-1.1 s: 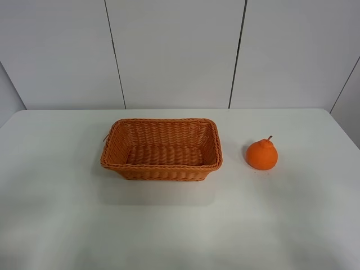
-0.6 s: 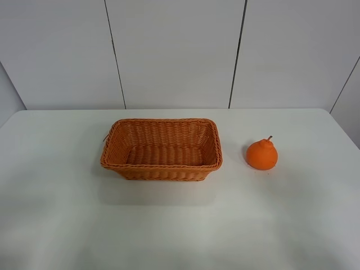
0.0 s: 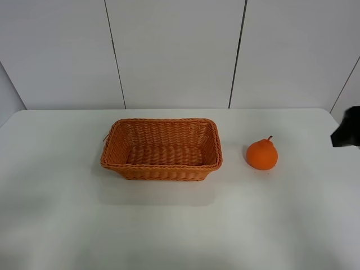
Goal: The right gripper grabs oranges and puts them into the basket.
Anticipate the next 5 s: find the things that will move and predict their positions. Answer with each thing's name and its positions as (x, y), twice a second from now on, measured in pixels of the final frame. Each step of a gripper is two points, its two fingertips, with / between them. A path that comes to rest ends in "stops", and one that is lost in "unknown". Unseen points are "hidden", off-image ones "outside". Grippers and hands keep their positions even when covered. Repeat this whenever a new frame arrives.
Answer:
orange with stem: (262, 155) (262, 155) (262, 155) (261, 155) (264, 149) (272, 123) (261, 91) (174, 115) (166, 146) (163, 147) (163, 147)
black right gripper: (334, 146)/(359, 145) (286, 137)/(328, 134) (257, 140)/(292, 137) (250, 156)/(280, 152) (257, 151)/(279, 144) (267, 122)/(284, 114) (256, 89)/(274, 80) (169, 114)/(183, 107) (152, 145)/(179, 133) (156, 110)/(189, 98) (226, 97)/(260, 92)

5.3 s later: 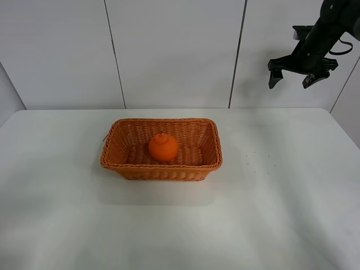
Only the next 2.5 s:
black right gripper: (271, 88)/(305, 88) (273, 92)/(308, 92) (300, 125)/(338, 124) (320, 148)/(359, 147) outside outside

